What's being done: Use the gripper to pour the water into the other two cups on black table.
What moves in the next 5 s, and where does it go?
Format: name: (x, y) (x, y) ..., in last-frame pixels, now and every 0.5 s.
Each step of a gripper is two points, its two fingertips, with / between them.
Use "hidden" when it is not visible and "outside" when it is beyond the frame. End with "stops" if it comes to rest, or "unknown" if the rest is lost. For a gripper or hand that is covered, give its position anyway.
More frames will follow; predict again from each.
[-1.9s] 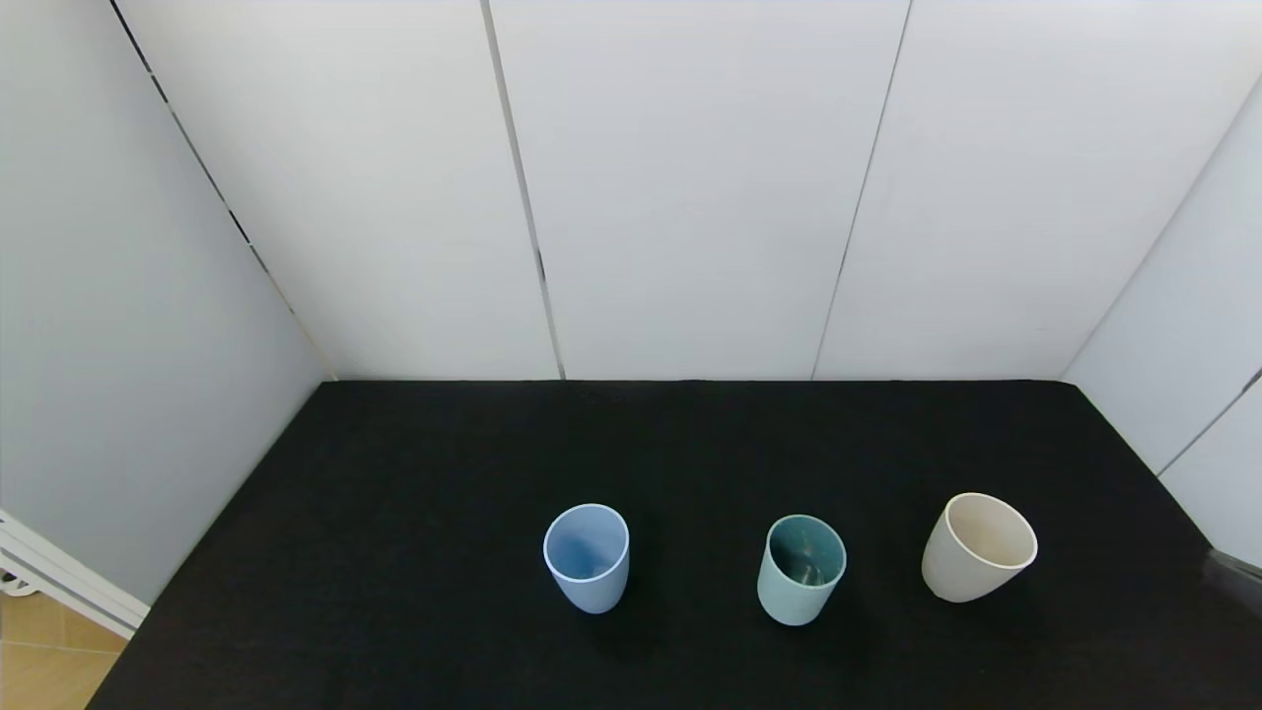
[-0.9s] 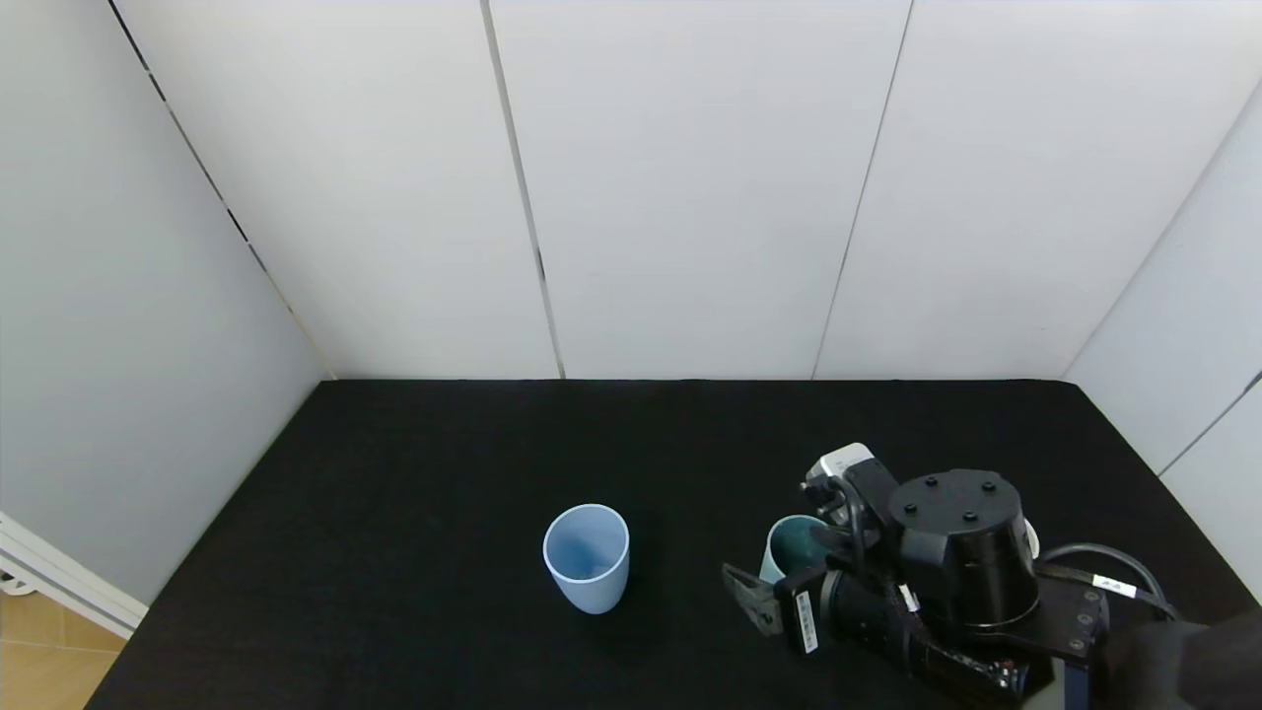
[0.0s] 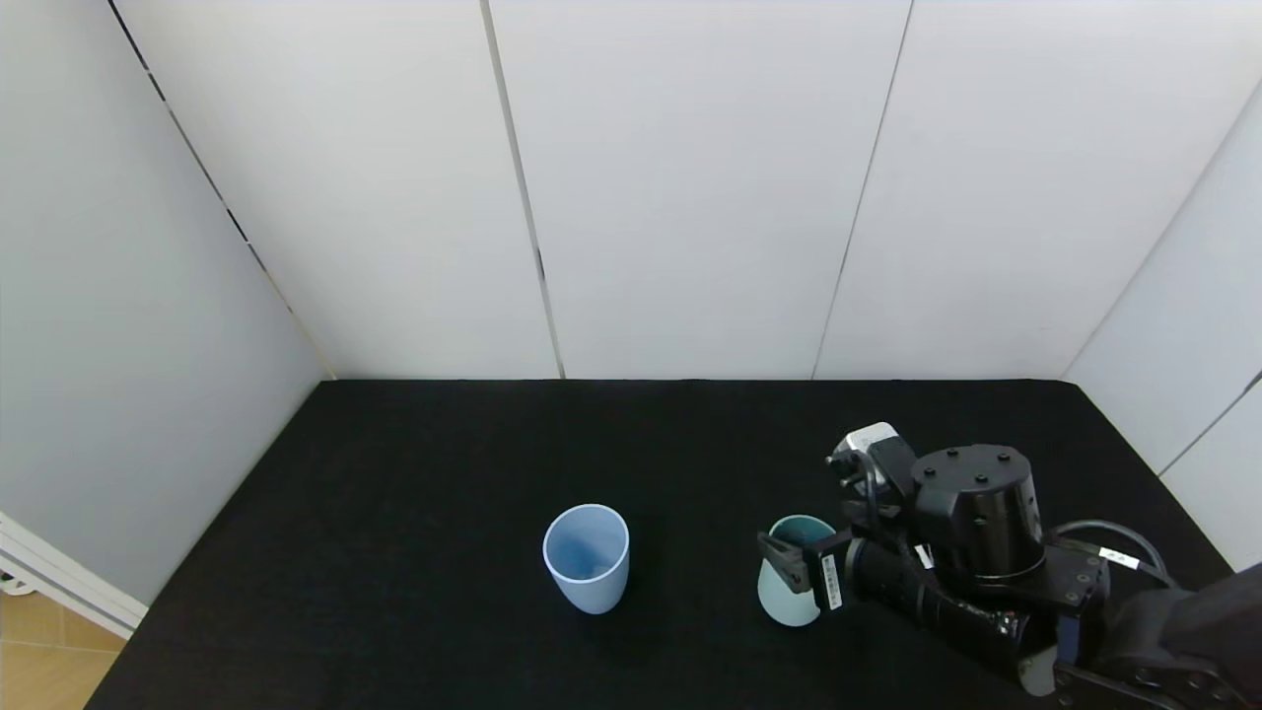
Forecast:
teal cup: (801, 570) (801, 570) (801, 570) (801, 569) (802, 564) (833, 526) (938, 424) (1006, 466) (1075, 508) (1128, 539) (1116, 523)
robot's right gripper: (767, 538)/(848, 507) (759, 572)/(837, 538) (747, 597)/(821, 561) (748, 608)/(820, 573) (768, 591)/(820, 568) (779, 555)/(833, 530) (892, 430)/(954, 407) (1023, 444)/(1091, 426) (1101, 515)/(1171, 494) (1079, 571)/(1138, 535) (1051, 573)/(1099, 527)

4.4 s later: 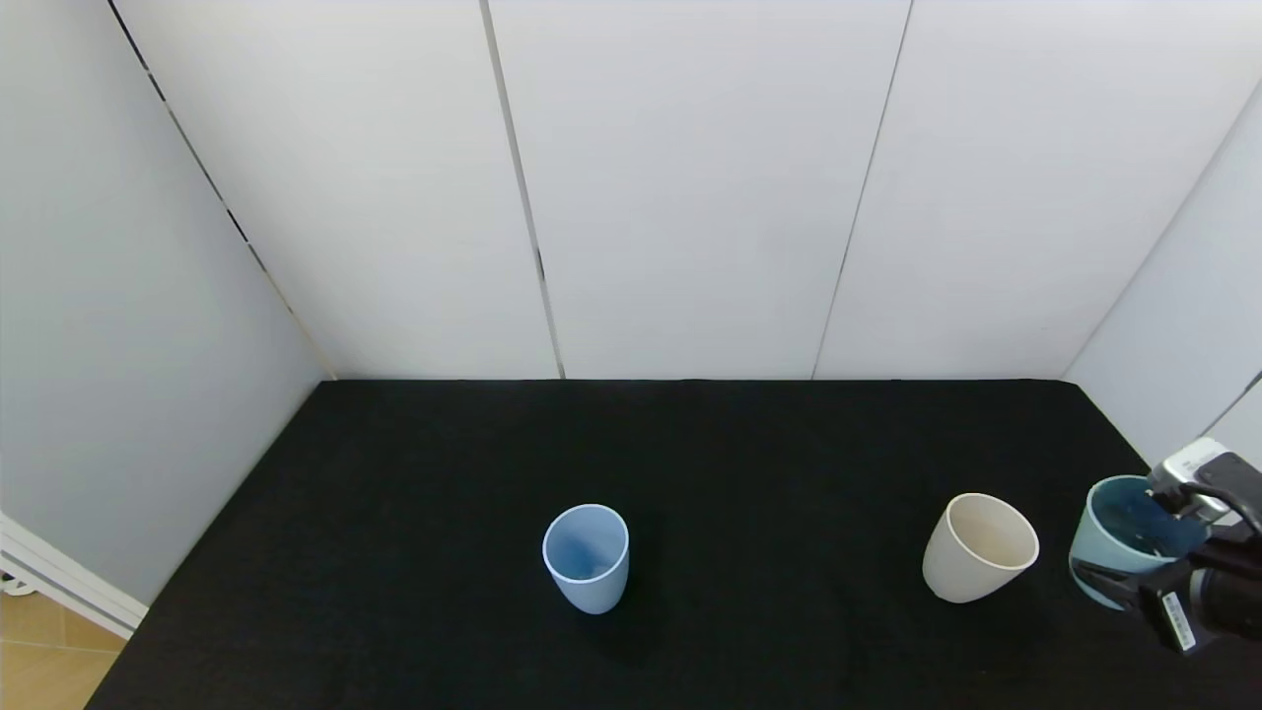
teal cup: (1130, 542) (1118, 526) (1107, 510) (1096, 495) (1094, 489) (1093, 484) (1086, 473) (1079, 462) (1084, 454) (1083, 451) (1058, 431)
robot's right gripper: (1088, 562)/(1150, 529) (1056, 574)/(1106, 530) (1062, 559)/(1106, 507) (1083, 529)/(1125, 474) (1102, 522)/(1133, 459) (1094, 512)/(1116, 447) (1096, 497)/(1110, 429) (1095, 486)/(1103, 418) (1102, 479)/(1106, 410) (1108, 474)/(1112, 404) (1050, 472)/(1086, 407)

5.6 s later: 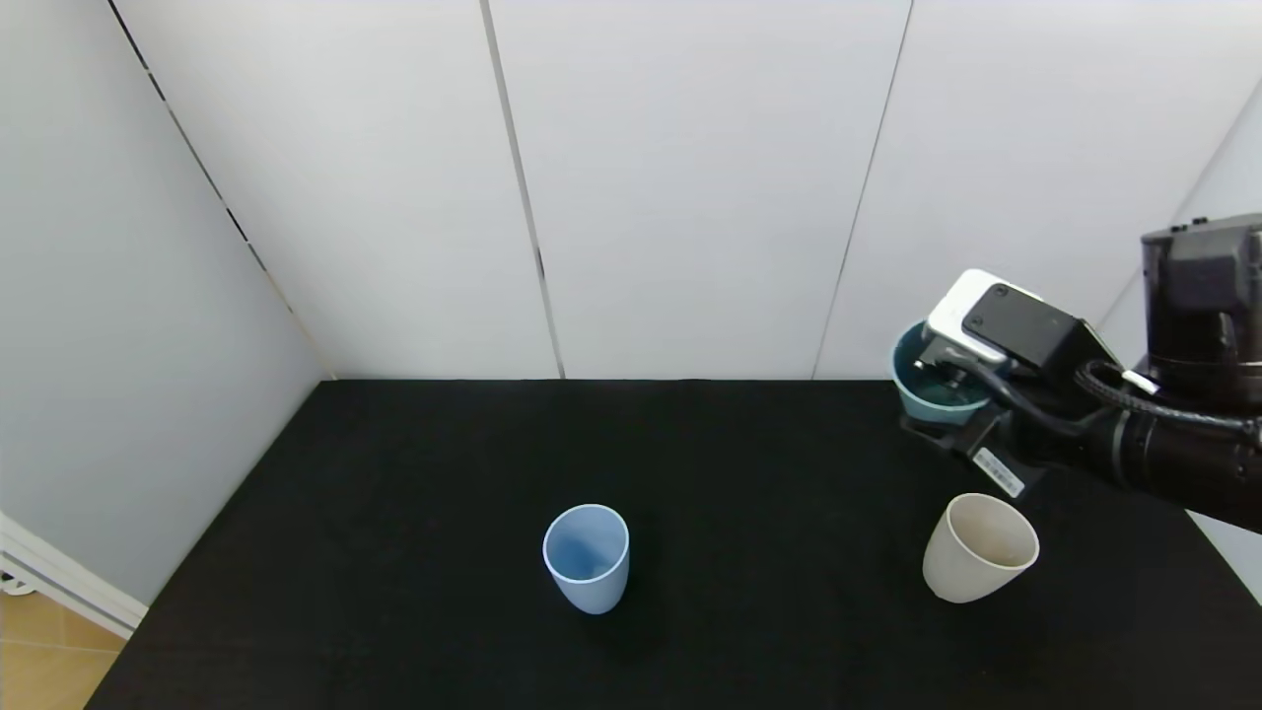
teal cup: (946, 377) (738, 375) (699, 415) (673, 459) (661, 479) (663, 476) (668, 469) (665, 453) (647, 439) (633, 434) (636, 447)
robot's right gripper: (924, 420)/(975, 358) (737, 408)/(787, 347) (642, 490)/(675, 421) (646, 498)/(664, 431) (660, 502)/(665, 435) (664, 497)/(658, 432) (677, 491)/(660, 427) (681, 475)/(654, 413) (660, 449)/(624, 388) (642, 453)/(603, 392) (643, 453)/(609, 390)

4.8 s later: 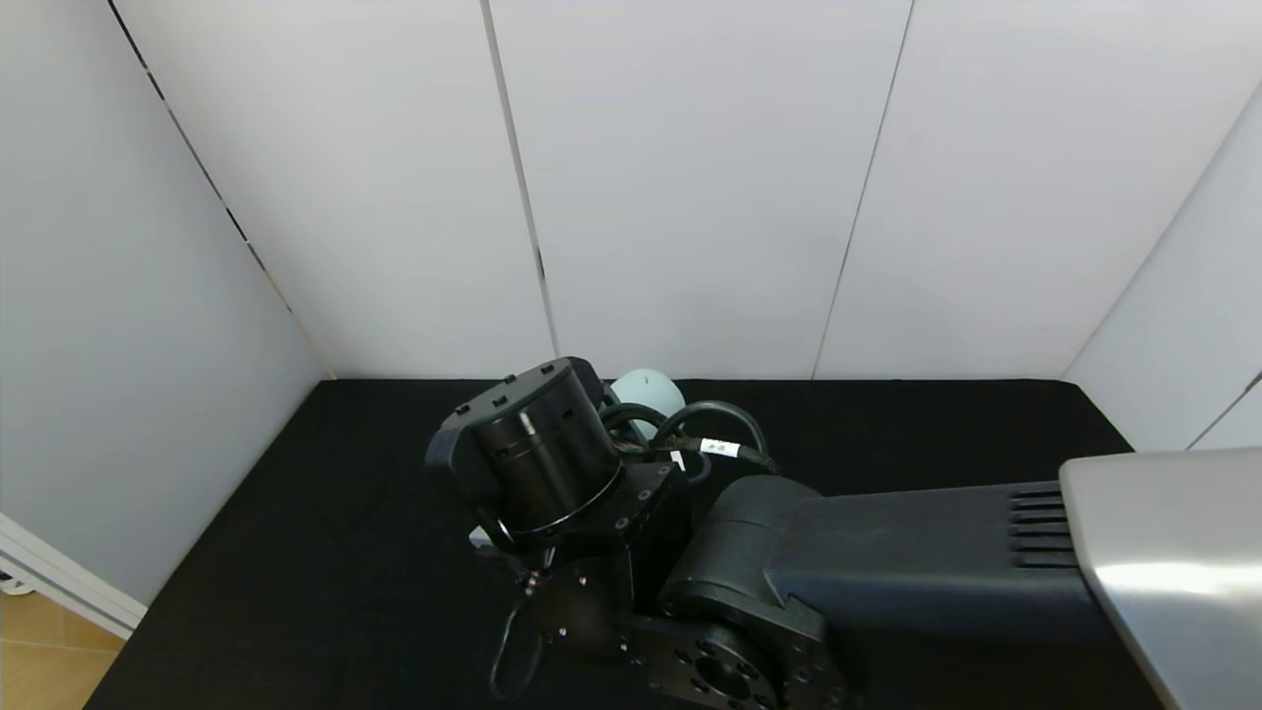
teal cup: (633, 434) (640, 466) (690, 488) (762, 505) (810, 519) (795, 535) (779, 570) stops
robot's right gripper: (642, 454)/(603, 393) (642, 463)/(633, 392) (719, 567)/(765, 491) (726, 559)/(786, 502) (763, 550)/(826, 509) (749, 552)/(807, 521) (742, 593)/(794, 565) stops

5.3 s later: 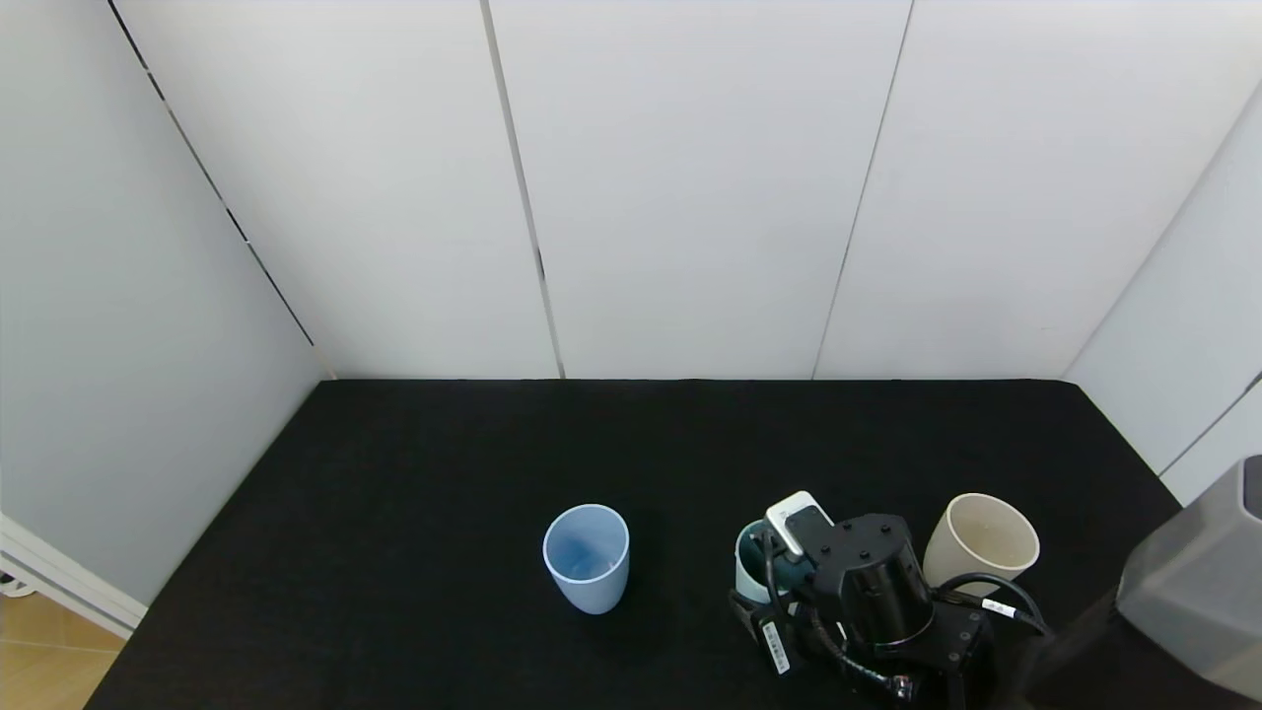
robot's right gripper: (741, 594)/(793, 564) (735, 596)/(800, 560) (732, 596)/(805, 556) (733, 585)/(810, 543) (738, 571)/(819, 525) (753, 552)/(836, 508) (803, 510)/(898, 469) (969, 525)/(1097, 482) (1209, 541)/outside outside outside

